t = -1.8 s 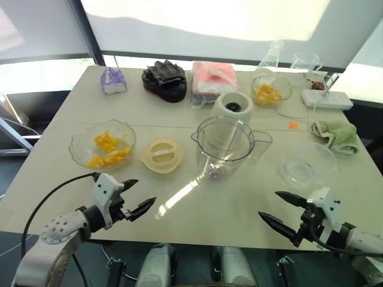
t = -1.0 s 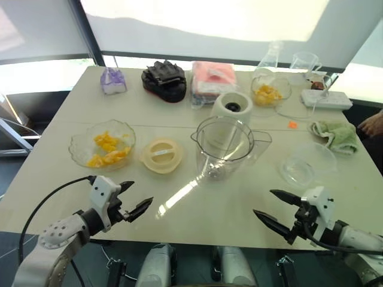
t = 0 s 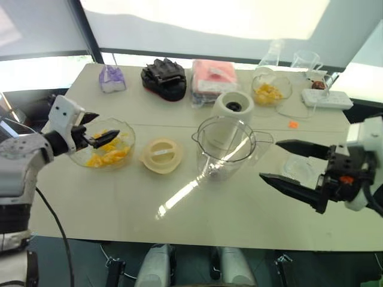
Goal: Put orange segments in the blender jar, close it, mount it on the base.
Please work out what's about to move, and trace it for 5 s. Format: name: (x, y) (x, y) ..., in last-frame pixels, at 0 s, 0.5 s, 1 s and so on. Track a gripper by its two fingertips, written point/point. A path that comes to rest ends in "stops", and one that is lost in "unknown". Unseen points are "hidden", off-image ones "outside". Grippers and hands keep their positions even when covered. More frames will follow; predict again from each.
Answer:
orange segment: (113, 157) (114, 155) (114, 154) (112, 147) (105, 130) (98, 112) (111, 102) (139, 98) (176, 112) (214, 126) (219, 153)
orange segment: (107, 141) (107, 141) (107, 141) (107, 140) (108, 137) (109, 134) (115, 140) (117, 142) hidden hidden hidden
left gripper: (99, 115)/(120, 131) (104, 127)/(119, 142) (109, 140)/(118, 154) (107, 141)/(113, 154) (102, 127)/(106, 135) (97, 113)/(100, 117) (109, 103)/(112, 106) (138, 98)/(140, 105) (176, 108)/(177, 121) (214, 118)/(214, 137) (222, 124)/(220, 139)
right gripper: (259, 174)/(275, 143) (248, 171)/(266, 140) (238, 169)/(256, 137) (233, 167)/(252, 137) (230, 168)/(249, 139) (228, 169)/(247, 141) (232, 172)/(251, 146) (237, 175)/(257, 152) (242, 173)/(264, 151) (247, 172)/(270, 150) (264, 172)/(291, 157)

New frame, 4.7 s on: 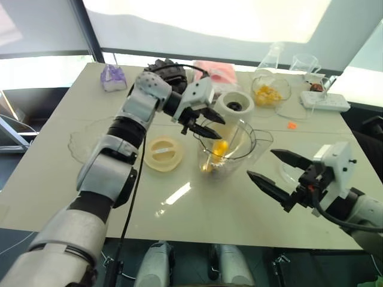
orange segment: (220, 149) (218, 155) (216, 160) stops
clear plastic measuring cup: (309, 164) (306, 163) (304, 161) (304, 161) (304, 161) (304, 161) (302, 159) (306, 156) (310, 138) (286, 97) (264, 92)
left gripper: (225, 123)/(222, 138) (219, 124)/(219, 139) (214, 124)/(217, 141) (202, 142)/(205, 157) (204, 145)/(207, 160) (203, 144)/(206, 159) (202, 145)/(205, 160) (198, 142)/(202, 157) (188, 128)/(192, 142) (181, 126)/(185, 139) (177, 127)/(181, 139)
right gripper: (247, 171)/(270, 150) (275, 173)/(304, 162) (303, 175)/(339, 173) (318, 170)/(353, 174) (326, 179)/(360, 184) (317, 172)/(349, 175) (318, 167)/(340, 167) (328, 160)/(336, 160) (330, 140)/(338, 140) (312, 89)/(319, 85) (289, 73)/(295, 69)

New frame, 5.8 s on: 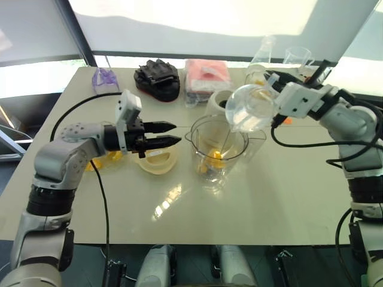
clear plastic measuring cup: (253, 107) (253, 100) (277, 85) (335, 99) (322, 152) (314, 152) (311, 153) (312, 155) (312, 155) (314, 156) (317, 158)
left gripper: (177, 126)/(181, 139) (178, 126)/(183, 138) (182, 121)/(186, 133) (194, 117)/(197, 132) (196, 118)/(199, 132) (195, 120)/(199, 134) (194, 121)/(199, 134) (192, 120)/(197, 133) (178, 114)/(183, 126) (166, 112)/(172, 123) (164, 125)/(168, 136)
right gripper: (264, 75)/(269, 71) (267, 71)/(273, 67) (299, 81)/(306, 77) (361, 112)/(369, 109) (340, 157)/(348, 157) (329, 158)/(349, 158) (322, 162)/(349, 162) (325, 169)/(354, 171) (348, 164)/(373, 169) (351, 150)/(382, 142) outside

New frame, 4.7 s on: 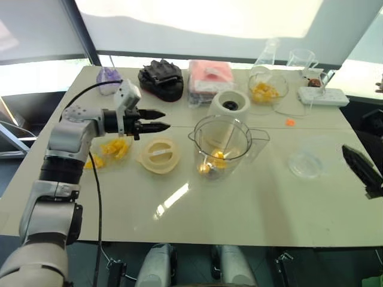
beige blender lid: (157, 157) (162, 155) (162, 155) (162, 156) (163, 156) (164, 136) (166, 111) (214, 65) (227, 116) (230, 133) (228, 141)
left gripper: (166, 115)/(171, 126) (163, 132)/(166, 143) (165, 140)/(165, 152) (166, 147)/(165, 158) (168, 152)/(168, 160) (171, 132)/(172, 139) (173, 104)/(175, 112) (223, 49)/(226, 63) (238, 110)/(237, 118) (242, 127)/(238, 138) (239, 134)/(236, 145)
right gripper: (343, 145)/(382, 129) outside (278, 142)/(300, 115) (267, 147)/(290, 120) (255, 151)/(279, 124) (257, 154)/(281, 130) (261, 157)/(284, 138) (256, 168)/(278, 151) (256, 165)/(279, 151) (250, 169)/(275, 157) (247, 167)/(273, 156)

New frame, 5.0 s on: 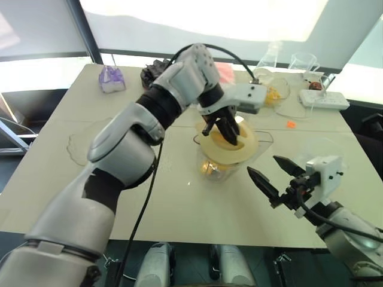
orange segment: (219, 163) (219, 163) (219, 163) (219, 163) (220, 163) (223, 163) (223, 163) (223, 163) (223, 163) (223, 163) (242, 158)
clear plastic measuring cup: (318, 159) (318, 159) (318, 159) (318, 159) (318, 160) (320, 162) (320, 163) (320, 163) (320, 163) (320, 163) (326, 166)
beige blender lid: (228, 141) (225, 142) (226, 143) (226, 143) (227, 143) (232, 141) (229, 142) (227, 142) (231, 136) (231, 135) (247, 131)
clear blender jar: (224, 151) (224, 151) (224, 151) (224, 151) (226, 152) (230, 153) (227, 154) (226, 153) (229, 150) (229, 150) (245, 146)
left gripper: (239, 134)/(236, 145) (236, 136)/(233, 146) (236, 136)/(234, 147) (237, 137)/(234, 147) (238, 135)/(236, 145) (243, 132)/(241, 139) (238, 136)/(239, 141) (233, 121)/(232, 148) (245, 111)/(246, 139) (242, 85)/(244, 117) (178, 105)/(195, 123)
right gripper: (247, 167)/(273, 156) (249, 165)/(276, 155) (246, 158)/(270, 145) (249, 155)/(264, 145) (254, 151)/(262, 147) (258, 152)/(265, 148) (254, 154)/(262, 149) (253, 152)/(261, 147) (256, 151)/(263, 146) (256, 151)/(263, 146) (276, 147)/(283, 143)

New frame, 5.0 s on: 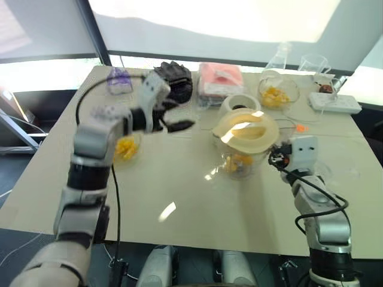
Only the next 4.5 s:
orange segment: (242, 158) (240, 136) (246, 110) (246, 93) (244, 84) (239, 93) stops
clear plastic measuring cup: (326, 166) (320, 163) (319, 161) stops
beige blender lid: (247, 131) (270, 102) (278, 68) (270, 43) (262, 31) (252, 45) (246, 50) (248, 48) stops
clear blender jar: (245, 146) (259, 123) (265, 95) (258, 77) (251, 68) (245, 77) stops
left gripper: (178, 105)/(195, 123) (181, 120)/(196, 136) (178, 118)/(194, 134) (176, 115)/(193, 130) (174, 113)/(192, 128) (174, 114)/(191, 129) (174, 116)/(191, 130) (176, 115)/(194, 129) stops
right gripper: (276, 147)/(283, 143) (293, 132)/(300, 126) (296, 103)/(303, 98) (285, 79)/(292, 75) (276, 66)/(283, 63) (268, 75)/(275, 72) (265, 77)/(272, 74) (266, 77)/(274, 74) (269, 83)/(283, 78) (260, 99)/(284, 91)

